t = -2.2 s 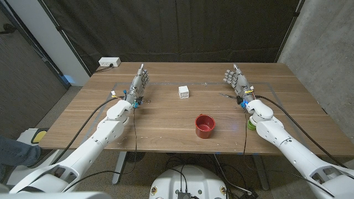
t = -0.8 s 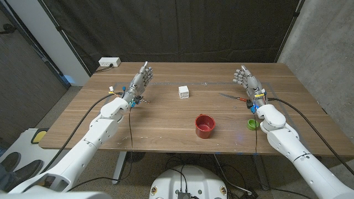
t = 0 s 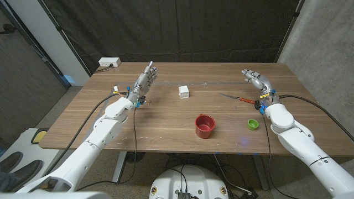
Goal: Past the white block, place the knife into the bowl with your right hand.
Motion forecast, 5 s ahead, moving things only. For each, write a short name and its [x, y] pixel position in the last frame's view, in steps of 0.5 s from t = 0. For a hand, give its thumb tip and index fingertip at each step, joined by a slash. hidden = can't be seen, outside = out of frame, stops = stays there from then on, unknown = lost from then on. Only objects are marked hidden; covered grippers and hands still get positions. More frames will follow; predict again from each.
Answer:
right robot hand: [243, 71]/[243, 71] [242, 75]/[245, 73] [240, 80]/[246, 74] [239, 83]/[244, 76] [238, 86]/[243, 79] [238, 90]/[242, 82] [237, 93]/[242, 85] [236, 95]/[241, 88] [236, 97]/[241, 91] stops

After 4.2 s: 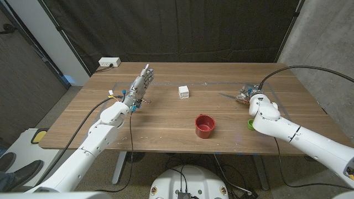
knife with red handle: [237, 98] [237, 98] [237, 98] [237, 98] [237, 97] [237, 97] [237, 98] [235, 96] [233, 91] [230, 88] [226, 87]
right robot hand: [236, 98]/[241, 92] [237, 98]/[241, 93] [237, 99]/[241, 93] [237, 99]/[241, 94] [237, 98]/[240, 94] [237, 98]/[240, 93] [236, 98]/[239, 94] [235, 97]/[237, 93] [233, 92]/[235, 89] [230, 90]/[231, 86] [228, 90]/[227, 87]

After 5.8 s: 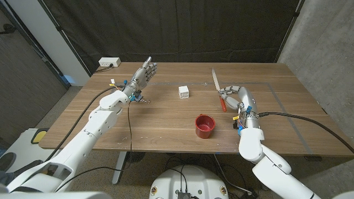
knife with red handle: [219, 90] [210, 93] [204, 97] [202, 100] [201, 104] [202, 107] [202, 111] [200, 112] [198, 113] [196, 117] [196, 117]
left robot hand: [150, 57]/[157, 64] [151, 56]/[158, 63] [153, 55]/[160, 62] [155, 54]/[161, 61] [156, 54]/[163, 61] [157, 54]/[163, 62] [157, 55]/[164, 62] stops
right robot hand: [221, 95]/[218, 91] [212, 97]/[210, 95] [206, 102]/[204, 99] [204, 106]/[201, 102] [203, 109]/[201, 106] [203, 112]/[203, 109] [204, 114]/[204, 112] [202, 115]/[203, 113] [201, 116]/[202, 113] [200, 116]/[201, 113] [201, 114]/[205, 109]

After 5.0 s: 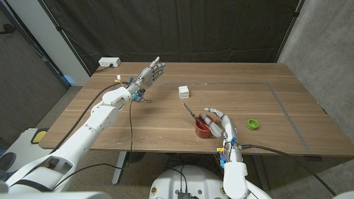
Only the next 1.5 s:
left robot hand: [159, 57]/[165, 64] [156, 57]/[163, 64] [154, 58]/[161, 64] [152, 60]/[160, 65]
right robot hand: [201, 114]/[205, 109] [204, 108]/[206, 103] [209, 97]/[210, 94] [215, 87]/[214, 85]

